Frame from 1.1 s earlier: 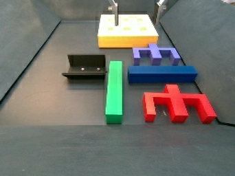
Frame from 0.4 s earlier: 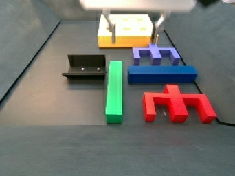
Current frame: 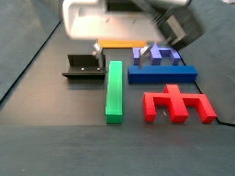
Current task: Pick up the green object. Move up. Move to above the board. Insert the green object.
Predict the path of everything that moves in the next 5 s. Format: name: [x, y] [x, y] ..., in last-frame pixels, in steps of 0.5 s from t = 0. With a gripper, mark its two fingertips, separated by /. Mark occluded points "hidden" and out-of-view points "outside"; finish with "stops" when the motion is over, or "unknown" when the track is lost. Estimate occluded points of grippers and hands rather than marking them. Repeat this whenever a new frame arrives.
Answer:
green rectangular bar: [115, 92] [115, 92] [115, 92] [116, 93] [116, 92] [115, 91] [114, 81] [113, 59] [109, 9] hidden hidden
gripper: [103, 63]/[138, 65] [98, 78]/[130, 80] [99, 86]/[128, 89] [108, 88]/[122, 89] [111, 88]/[124, 89] [110, 87]/[123, 88] [106, 85]/[119, 86] [105, 52]/[122, 54] outside outside outside

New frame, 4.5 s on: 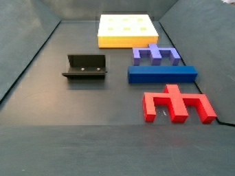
green rectangular bar: hidden hidden hidden hidden hidden [134, 2] [136, 8] [137, 15] [138, 18] [137, 20] [137, 22]
gripper: outside outside outside outside outside outside [132, 11]/[141, 10] [132, 14]/[141, 13] [131, 18]/[140, 18] [131, 19]/[139, 18] [130, 20]/[139, 19]

